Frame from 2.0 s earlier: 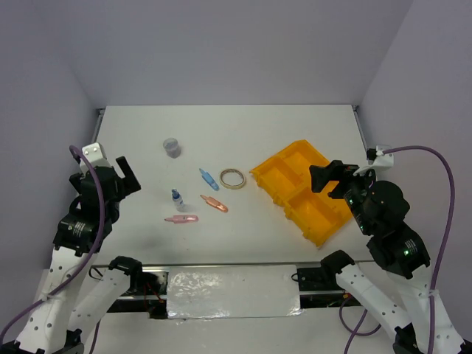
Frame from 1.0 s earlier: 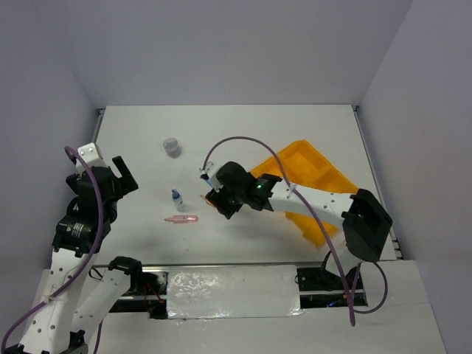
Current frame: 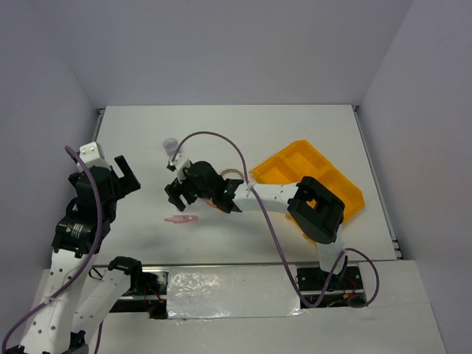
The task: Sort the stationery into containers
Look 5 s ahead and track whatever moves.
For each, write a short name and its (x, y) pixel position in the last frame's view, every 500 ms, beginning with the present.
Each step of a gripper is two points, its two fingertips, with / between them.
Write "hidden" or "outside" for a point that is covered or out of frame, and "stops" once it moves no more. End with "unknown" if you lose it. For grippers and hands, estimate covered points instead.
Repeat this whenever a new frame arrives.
clear spray bottle with blue cap: (178, 200) (178, 200) (207, 172) (262, 135) (276, 161) (282, 173) (281, 177) (281, 179) hidden hidden hidden
robot's right gripper: (169, 200)/(182, 184) (173, 201)/(178, 194) (173, 170)/(180, 163) (268, 137)/(277, 134) (276, 166)/(284, 162) (279, 172)/(287, 169) (271, 175)/(293, 165) (224, 166)/(231, 162) (218, 182)/(224, 177) (224, 186)/(229, 182) (224, 185)/(224, 185)

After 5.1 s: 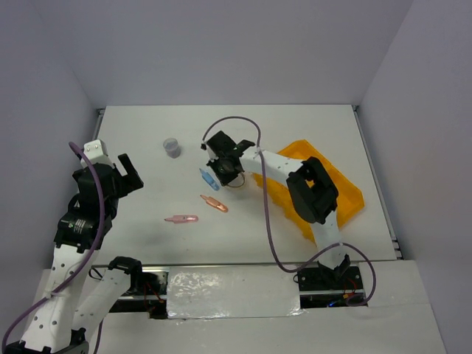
beige tape ring: (233, 178) (261, 131) (301, 137) (302, 154) hidden hidden hidden hidden hidden (301, 165) hidden
small clear round jar: (172, 148) (172, 148) (172, 148) (172, 148) (172, 148) (172, 148) (172, 148) (176, 146) (215, 143) (319, 148) hidden
robot's left gripper: (106, 180)/(134, 171) (106, 180)/(134, 171) (106, 180)/(134, 171) (107, 180)/(135, 171) (118, 177)/(145, 168) (156, 150)/(177, 141) (155, 146)/(175, 137) (163, 149)/(177, 143) (207, 130)/(223, 128) (314, 138)/(326, 145) (330, 163)/(341, 172)
robot's right gripper: (223, 184)/(223, 184) (244, 128)/(244, 128) (295, 138)/(295, 138) (292, 154)/(297, 154) (281, 143)/(304, 145) (250, 171)/(271, 165) (252, 180)/(270, 172) (251, 181)/(269, 173) (279, 166)/(303, 162) (323, 166)/(348, 167) (319, 177)/(343, 176)

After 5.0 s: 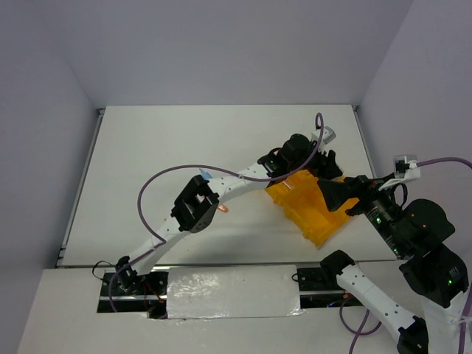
pink highlighter: (181, 219) (181, 219) (181, 219) (181, 219) (181, 219) (181, 219) (189, 210) (215, 185) (241, 178) (240, 180) (236, 180)
robot's left gripper: (330, 163)/(341, 172) (328, 163)/(342, 177) (305, 146)/(324, 158) (161, 132)/(186, 122) (93, 186)/(122, 173) (96, 197)/(126, 188) (102, 196)/(132, 187) (168, 176)/(187, 179) (221, 166)/(235, 176) (232, 165)/(245, 171) (240, 164)/(242, 165)
robot's right gripper: (319, 177)/(343, 176) (317, 179)/(341, 176) (313, 179)/(337, 175) (235, 190)/(256, 183) (179, 224)/(185, 209) (183, 225)/(185, 215) (185, 224)/(186, 220) (219, 181)/(225, 178) (240, 184)/(246, 182) (239, 190)/(244, 187) (237, 190)/(243, 187)

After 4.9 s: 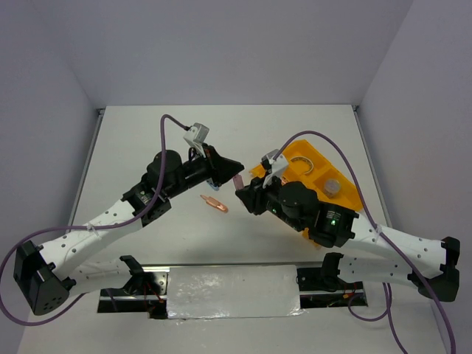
pink highlighter: (237, 180) (231, 181) (225, 181) (220, 178) (215, 173) (215, 179) (216, 178) (218, 179) (219, 181) hidden (204, 192)
robot's left gripper: (240, 164)/(242, 165) (232, 162)/(234, 163) (222, 162)/(224, 162) (210, 146)/(212, 146) (213, 155)/(214, 155) (213, 161)/(214, 161) (212, 160)/(213, 160) (197, 169)/(212, 159) (213, 196)/(223, 181) (213, 192)/(217, 177) (200, 185)/(206, 174)
robot's right gripper: (237, 190)/(243, 187) (231, 191)/(236, 188) (225, 193)/(230, 189) (222, 207)/(243, 192) (229, 186)/(246, 179) (217, 186)/(222, 185) (215, 186)/(216, 186) (222, 179)/(225, 179) (216, 191)/(220, 192) (206, 191)/(208, 191) (207, 199)/(209, 199)

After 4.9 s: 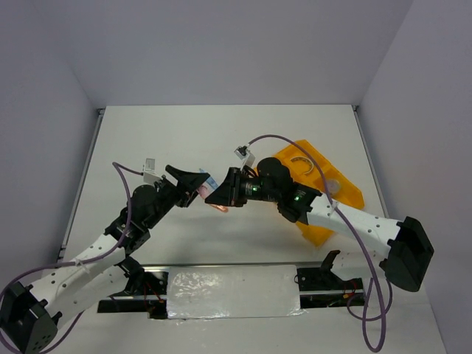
robot's left gripper: (202, 185)/(207, 174) (195, 181)/(202, 171) (195, 180)/(203, 170) (208, 194)/(211, 178) (209, 192)/(208, 177) (197, 182)/(198, 173) (190, 176)/(192, 170) (190, 173)/(192, 170) (195, 170)/(196, 168) stops
robot's right gripper: (206, 199)/(209, 199) (208, 200)/(210, 199) (209, 198)/(211, 198) (209, 194)/(211, 194) (201, 189)/(203, 189) (203, 196)/(205, 195) (206, 196)/(208, 196) (208, 197)/(210, 196) (212, 198)/(213, 197) (211, 196)/(213, 195) (207, 195)/(208, 193)

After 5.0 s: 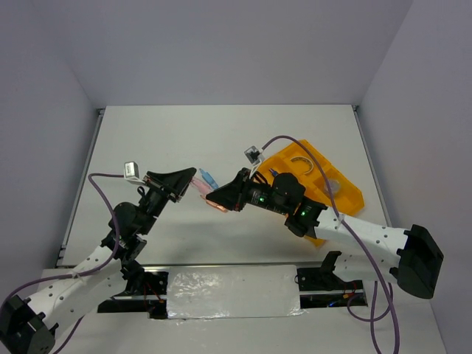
pink highlighter: (201, 187) (189, 176) (187, 178) (193, 188) (209, 192) (231, 190) hidden (308, 199) (302, 211) (300, 213) hidden
robot's left gripper: (195, 170)/(194, 168) (191, 166)/(190, 164) (180, 156)/(180, 155) (196, 166)/(197, 166) (203, 172)/(204, 173) (177, 161)/(196, 152) (176, 183)/(199, 178) (178, 186)/(202, 183) (175, 186)/(199, 183) (155, 194)/(180, 185) (138, 193)/(162, 182)
robot's right gripper: (207, 195)/(208, 193) (195, 186)/(197, 185) (182, 180)/(184, 179) (191, 193)/(193, 190) (191, 190)/(191, 190) (239, 190)/(241, 189) (305, 190)/(308, 190) (306, 195)/(310, 195) (299, 194)/(321, 193) (233, 194)/(248, 182) (212, 210)/(222, 196)

